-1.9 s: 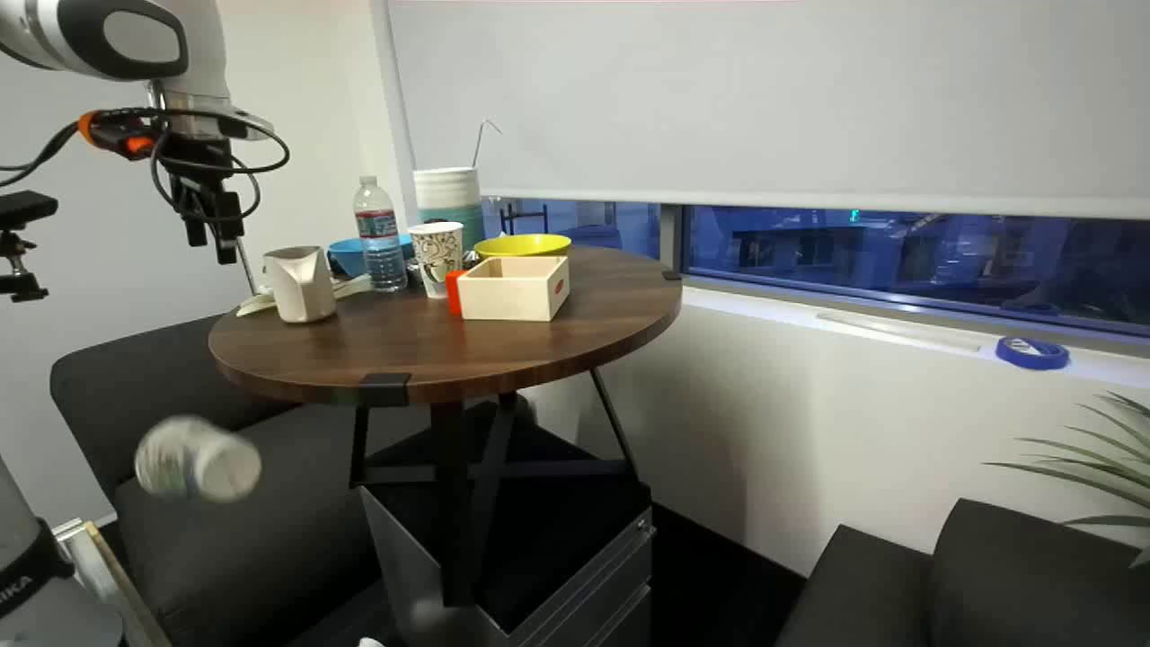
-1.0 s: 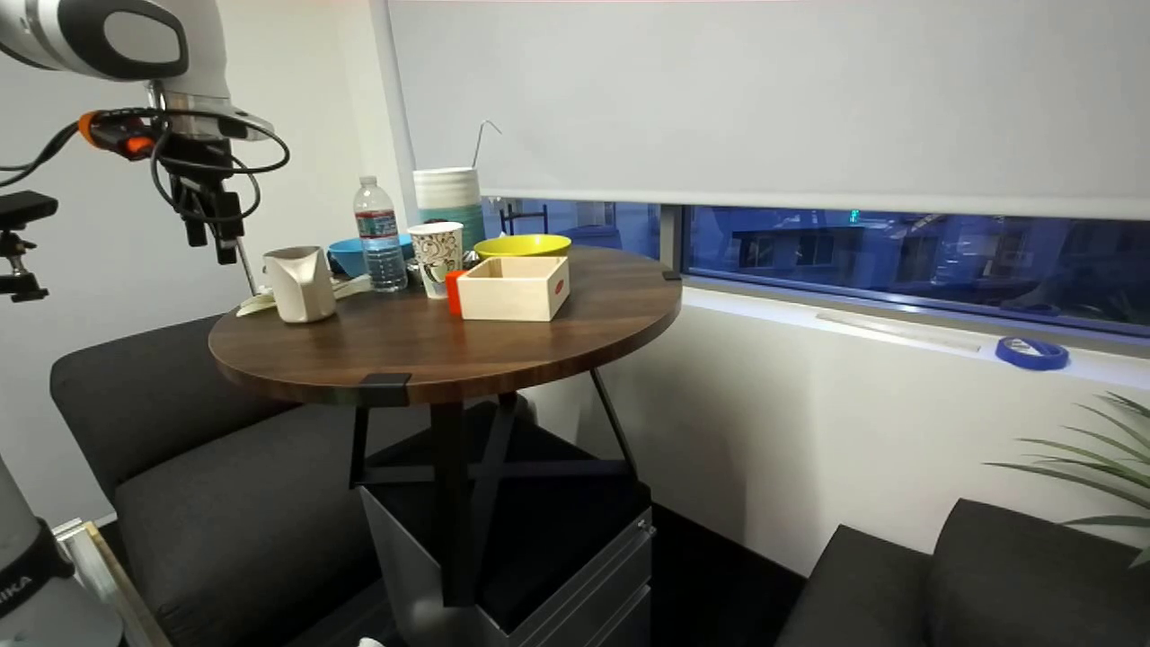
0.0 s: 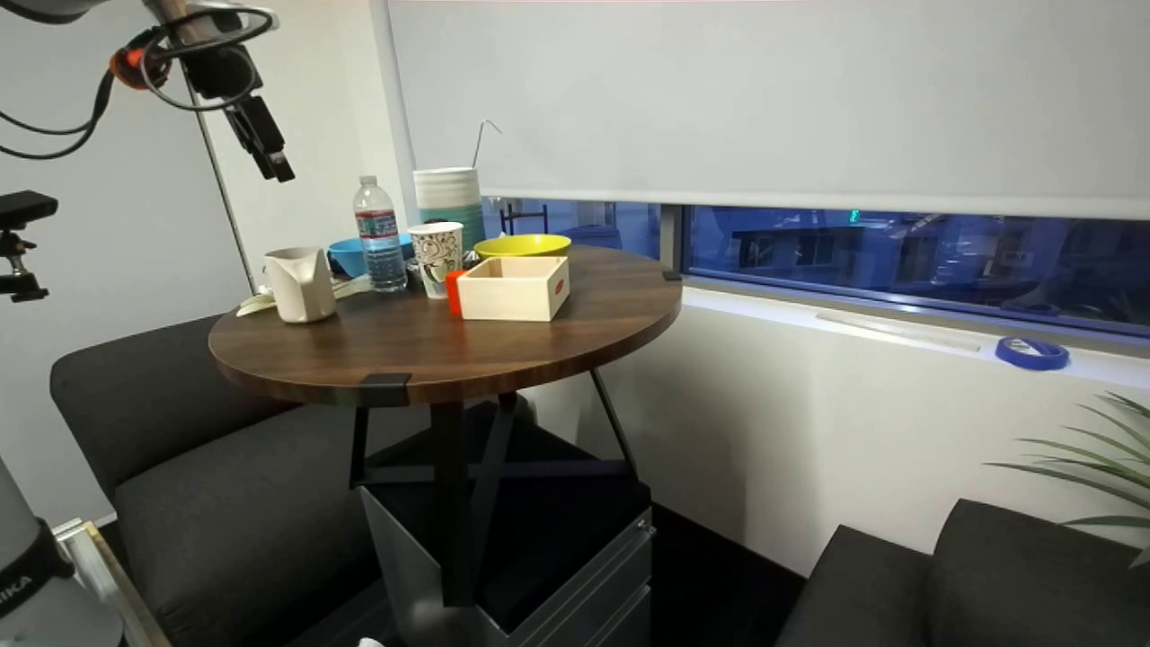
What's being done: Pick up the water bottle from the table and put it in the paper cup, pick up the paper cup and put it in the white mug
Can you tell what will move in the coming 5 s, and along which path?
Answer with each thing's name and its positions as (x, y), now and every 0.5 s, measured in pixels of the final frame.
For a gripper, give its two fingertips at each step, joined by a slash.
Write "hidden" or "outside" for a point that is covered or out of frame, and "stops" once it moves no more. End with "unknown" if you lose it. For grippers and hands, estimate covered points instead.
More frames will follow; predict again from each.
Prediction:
clear plastic water bottle: (379, 237) (379, 237) (379, 237) (379, 237) (379, 237) (379, 237) (379, 235) (380, 216) (384, 182) (393, 151) (409, 143)
gripper: (287, 180)/(274, 178) (319, 161)/(302, 165) (323, 162)/(306, 165) (347, 160)/(328, 160) (368, 173)/(350, 172) (370, 184)/(357, 183) (370, 184)/(362, 183) (371, 174)/(364, 174) (371, 122)/(364, 123) (377, 88)/(370, 91) (394, 80)/(388, 83)

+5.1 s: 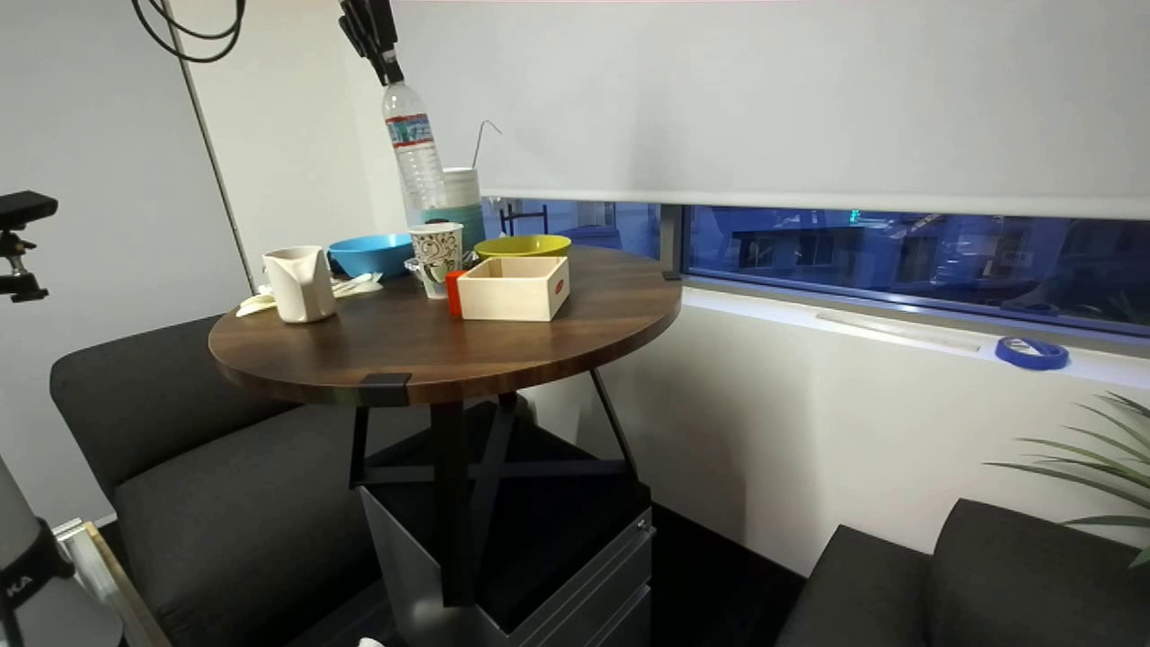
clear plastic water bottle: (411, 142) (418, 158) (423, 177) (424, 201) (423, 225) (405, 234) (381, 238) (359, 241) stops
patterned paper cup: (438, 259) (438, 259) (438, 259) (437, 260) (433, 262) (412, 267) (389, 271) (370, 273) stops
gripper: (397, 81)/(390, 84) (406, 95)/(399, 98) (408, 112)/(402, 115) (414, 137)/(407, 139) (413, 160)/(406, 162) (400, 171)/(394, 172) (366, 174)/(360, 175) (343, 176)/(335, 176) (347, 188)/(335, 184) (358, 196)/(361, 187) (359, 203)/(374, 191)

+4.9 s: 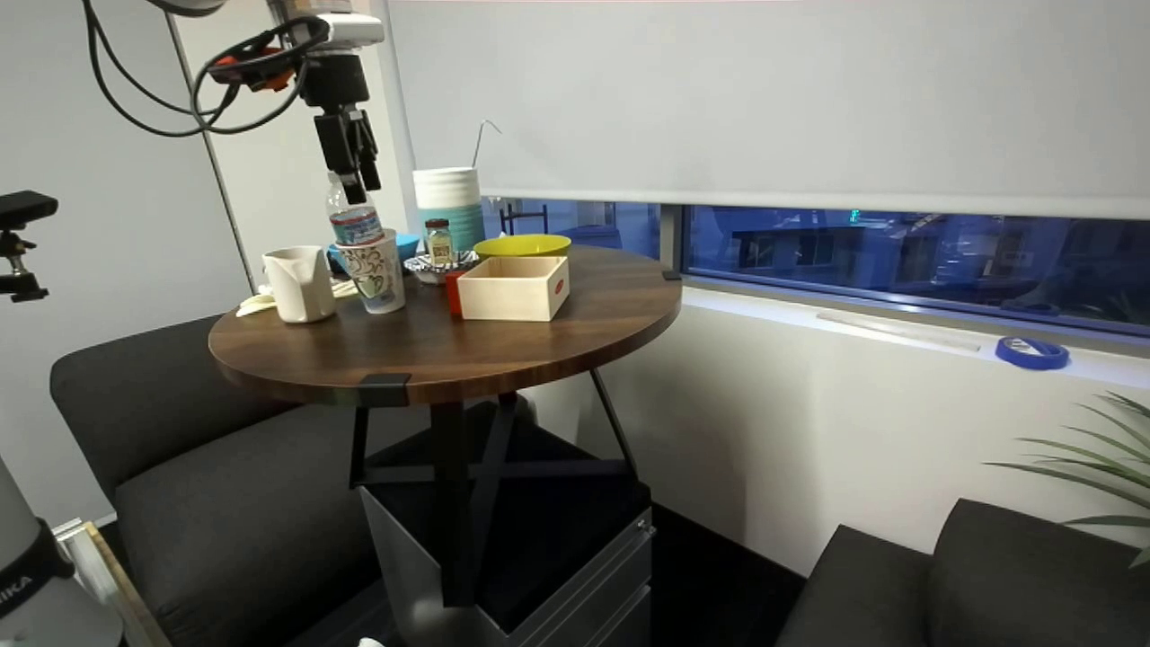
gripper: (359, 203)/(374, 191) (359, 203)/(374, 192) (346, 228)/(373, 216) (358, 250)/(398, 237) (379, 242)/(416, 222) (373, 252)/(392, 227) (366, 265)/(374, 237) (377, 268)/(379, 239) (384, 265)/(383, 241) (381, 269)/(378, 244) (379, 266)/(378, 255)

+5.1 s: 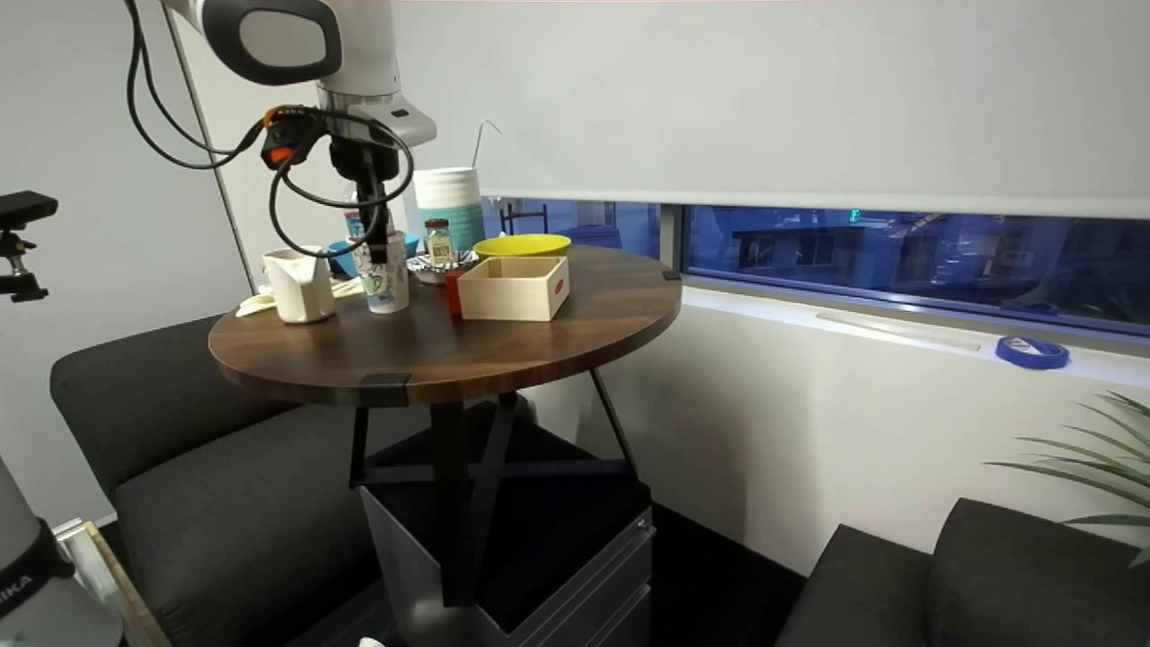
clear plastic water bottle: (370, 239) (376, 238) (379, 217) (372, 178) (331, 144) (303, 149) (290, 162) (284, 173) (280, 176) (275, 174) (267, 170)
patterned paper cup: (383, 271) (387, 271) (390, 251) (383, 212) (342, 178) (313, 183) (299, 197) (293, 207) (290, 210) (286, 209) (279, 205)
gripper: (379, 264)/(379, 255) (383, 257)/(383, 255) (388, 246)/(388, 245) (378, 195)/(378, 194) (336, 154)/(336, 153) (307, 161)/(307, 160) (295, 173)/(295, 172) (289, 186)/(289, 185) (288, 186)/(288, 186) (286, 181)/(286, 180) (279, 180)/(279, 179)

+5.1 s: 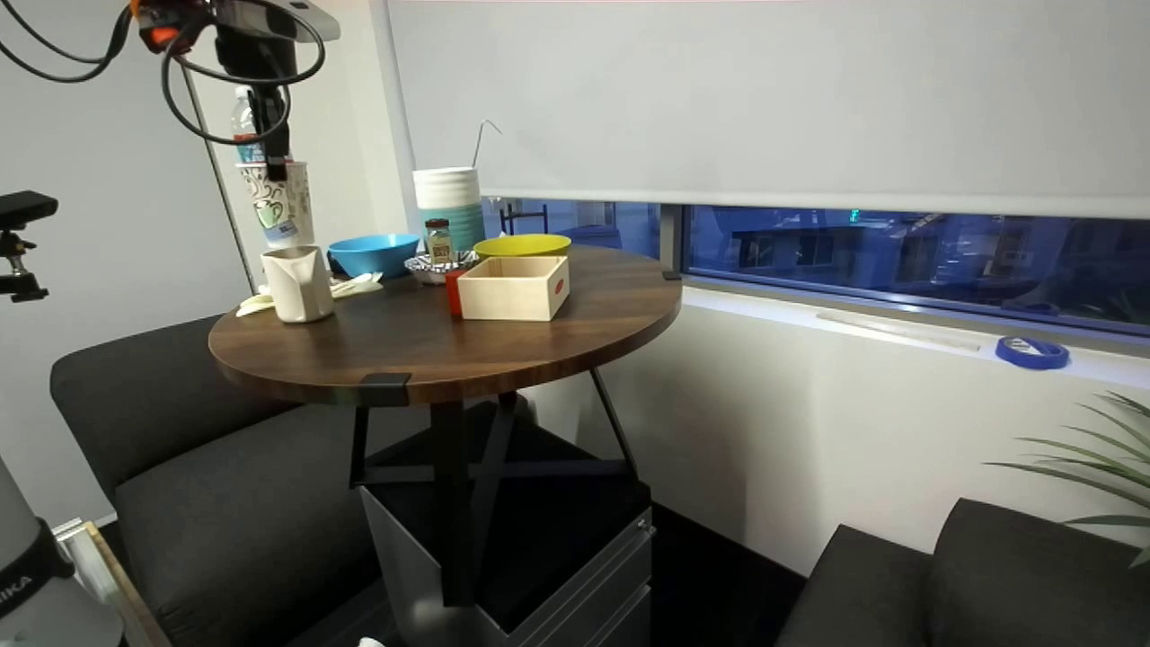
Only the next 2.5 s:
clear plastic water bottle: (266, 169) (268, 178) (270, 188) (276, 211) (280, 230) (280, 232)
patterned paper cup: (279, 205) (279, 214) (281, 224) (287, 243) (291, 261) (291, 262)
gripper: (279, 181)/(278, 180) (278, 187)/(278, 186) (279, 198)/(279, 197) (281, 204)/(280, 202) (284, 207)/(279, 192) (294, 193)/(287, 167)

